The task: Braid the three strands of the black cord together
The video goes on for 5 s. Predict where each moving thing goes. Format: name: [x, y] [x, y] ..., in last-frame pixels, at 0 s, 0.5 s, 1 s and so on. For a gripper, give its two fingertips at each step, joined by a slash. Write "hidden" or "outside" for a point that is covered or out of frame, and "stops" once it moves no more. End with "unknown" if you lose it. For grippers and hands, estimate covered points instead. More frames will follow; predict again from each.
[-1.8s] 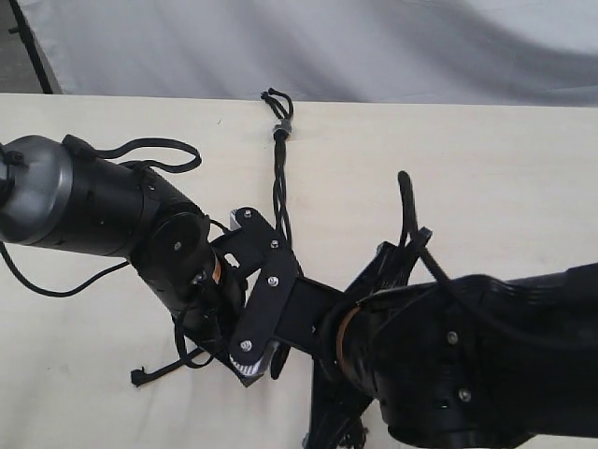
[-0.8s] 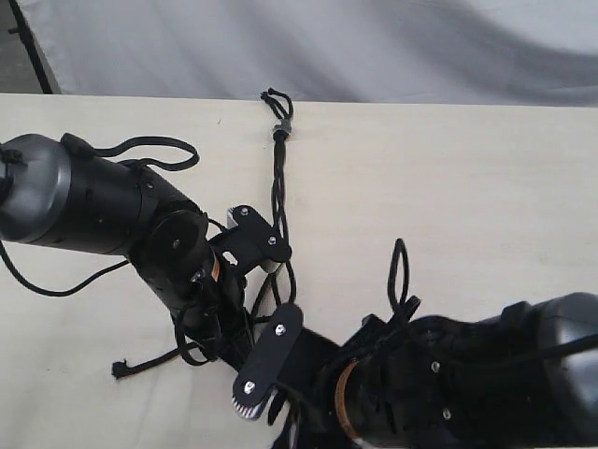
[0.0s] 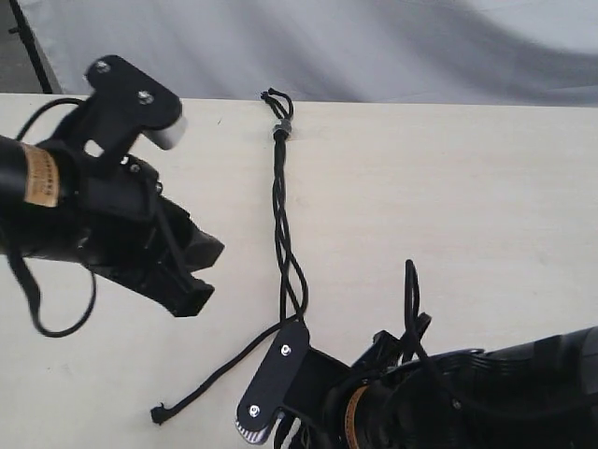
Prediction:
robot's left gripper: [190, 219]/[227, 254] [128, 233]/[128, 233] [106, 231]/[107, 231] outside outside outside outside outside outside outside outside
robot's right gripper: [329, 403]/[330, 400] [295, 422]/[358, 339] [287, 335]/[372, 251] [251, 312]/[349, 249] stops

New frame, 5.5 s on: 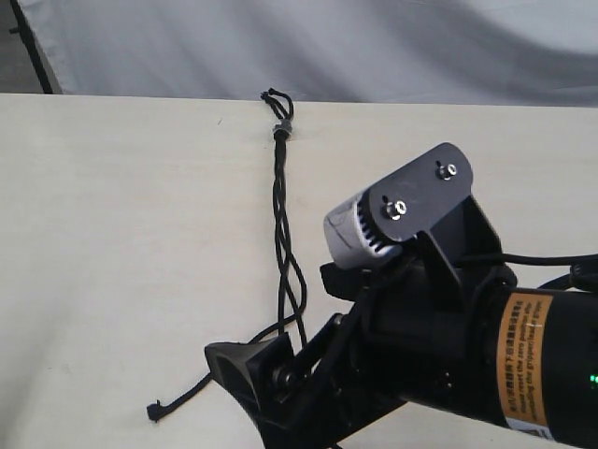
robot's right gripper: [247, 311]/[345, 249] [319, 253]/[421, 201] [367, 309]/[453, 231] outside/[422, 362] [586, 241]/outside outside outside [596, 278]/outside outside outside outside

